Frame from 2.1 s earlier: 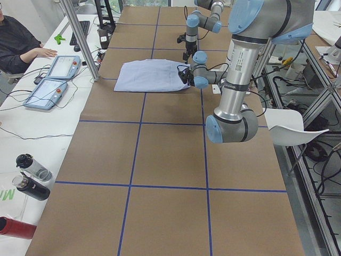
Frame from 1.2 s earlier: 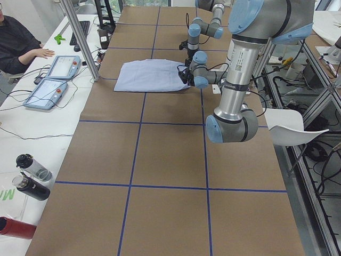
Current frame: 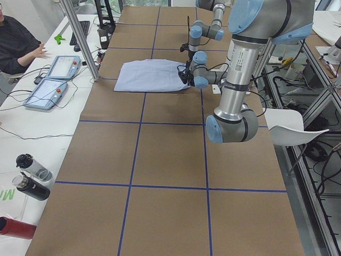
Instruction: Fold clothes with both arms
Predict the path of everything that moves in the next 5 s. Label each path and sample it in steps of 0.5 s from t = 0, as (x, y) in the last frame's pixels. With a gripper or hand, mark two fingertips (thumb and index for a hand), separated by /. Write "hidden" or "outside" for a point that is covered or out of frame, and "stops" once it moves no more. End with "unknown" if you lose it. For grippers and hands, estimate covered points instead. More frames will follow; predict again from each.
light blue shirt: (152, 76) (152, 76) (152, 76) (153, 76) (153, 76) (153, 76) (158, 76) (164, 76) (177, 74) (176, 76) (174, 77)
person's right hand: (43, 45)/(47, 51) (42, 47)/(47, 51) (42, 49)/(47, 51) (42, 49)/(47, 51) (42, 48)/(48, 50) (43, 48)/(49, 50) (46, 47)/(53, 50) (50, 47)/(57, 50) (46, 47)/(54, 50) (49, 47)/(57, 49) (52, 47)/(60, 49)
robot's left gripper: (189, 84)/(189, 84) (189, 84)/(189, 84) (189, 84)/(189, 84) (189, 84)/(188, 84) (189, 84)/(188, 84) (188, 83)/(188, 83) (192, 77)/(192, 77) (204, 71)/(204, 71) (215, 66)/(214, 65) (214, 63)/(214, 62) (194, 63)/(193, 63)
robot's right gripper: (189, 72)/(195, 66) (189, 72)/(194, 67) (189, 72)/(194, 67) (190, 72)/(194, 68) (191, 70)/(191, 69) (189, 68)/(189, 68) (193, 64)/(193, 64) (204, 59)/(204, 59) (213, 50)/(213, 50) (208, 46)/(208, 46) (190, 49)/(191, 48)

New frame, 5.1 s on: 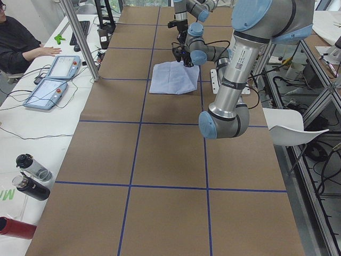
person's right hand: (53, 47)/(61, 49) (55, 47)/(63, 49) (57, 47)/(65, 48) (55, 47)/(62, 48) (52, 47)/(60, 48) (47, 47)/(55, 49) (42, 48)/(50, 50) (38, 48)/(46, 50) (37, 49)/(44, 51) stops
robot's left gripper: (188, 65)/(187, 65) (173, 74)/(173, 74) (166, 77)/(166, 77) (162, 76)/(162, 76) (158, 79)/(158, 79) (156, 81)/(156, 81) (155, 82)/(155, 82) (154, 83)/(154, 83) (147, 87)/(143, 78) (147, 88)/(143, 77) (159, 77)/(158, 73)
robot's right gripper: (187, 50)/(187, 49) (179, 53)/(179, 53) (173, 56)/(173, 56) (166, 57)/(166, 57) (160, 60)/(160, 60) (157, 63)/(157, 63) (157, 64)/(157, 64) (157, 65)/(157, 65) (151, 64)/(157, 61) (156, 61)/(162, 59) (168, 59)/(173, 57)

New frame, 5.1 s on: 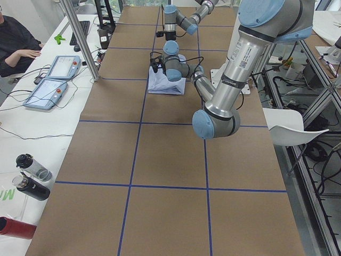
person's right hand: (34, 51)/(41, 52) (34, 50)/(41, 52) (35, 50)/(41, 52) (35, 50)/(41, 52) (35, 50)/(41, 51) (35, 49)/(41, 51) (35, 49)/(42, 50) (36, 48)/(42, 50) (38, 47)/(45, 50) (41, 46)/(47, 50) (43, 47)/(50, 50)
robot's left gripper: (163, 75)/(162, 73) (174, 74)/(174, 74) (176, 79)/(176, 79) (176, 82)/(176, 82) (174, 86)/(174, 86) (175, 88)/(175, 88) (179, 88)/(179, 88) (178, 81)/(177, 79) (163, 79)/(161, 68) (144, 97)/(146, 84) (134, 128)/(141, 115)
robot's right gripper: (169, 59)/(173, 57) (171, 61)/(175, 59) (177, 66)/(178, 65) (180, 69)/(182, 67) (180, 69)/(182, 68) (179, 69)/(181, 67) (178, 68)/(180, 66) (168, 61)/(172, 59) (156, 45)/(159, 43) (152, 29)/(153, 24) (157, 11)/(156, 7)

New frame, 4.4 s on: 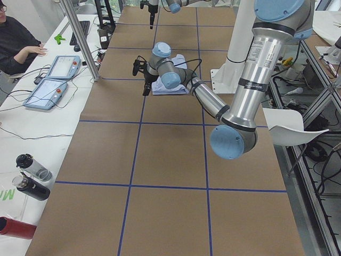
person's right hand: (41, 46)/(47, 50) (43, 47)/(50, 50) (46, 48)/(54, 51) (53, 49)/(60, 51) (57, 49)/(64, 51) (59, 50)/(66, 51) (59, 49)/(65, 51) (58, 49)/(65, 51) (56, 48)/(63, 51) (51, 48)/(58, 51) (46, 48)/(53, 51)
robot's left gripper: (145, 93)/(147, 81) (135, 124)/(142, 111) (128, 171)/(138, 156) (122, 180)/(135, 165) (125, 184)/(137, 169) (139, 177)/(147, 160) (151, 178)/(158, 161) (151, 184)/(159, 166) stops
robot's right gripper: (152, 31)/(153, 27) (156, 13)/(155, 8) (164, 5)/(162, 1) (167, 5)/(165, 1) (166, 4)/outside (164, 4)/(164, 0) (164, 6)/(164, 2) (165, 6)/(166, 2) (168, 6)/(169, 2) stops

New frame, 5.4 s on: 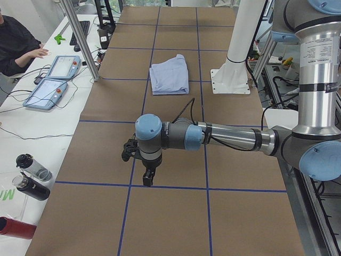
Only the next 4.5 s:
robot's left gripper: (150, 183)/(156, 165) (149, 180)/(153, 162) (149, 180)/(153, 161) (149, 180)/(154, 161) (149, 180)/(154, 161) (150, 180)/(155, 161) (153, 177)/(157, 158) stops

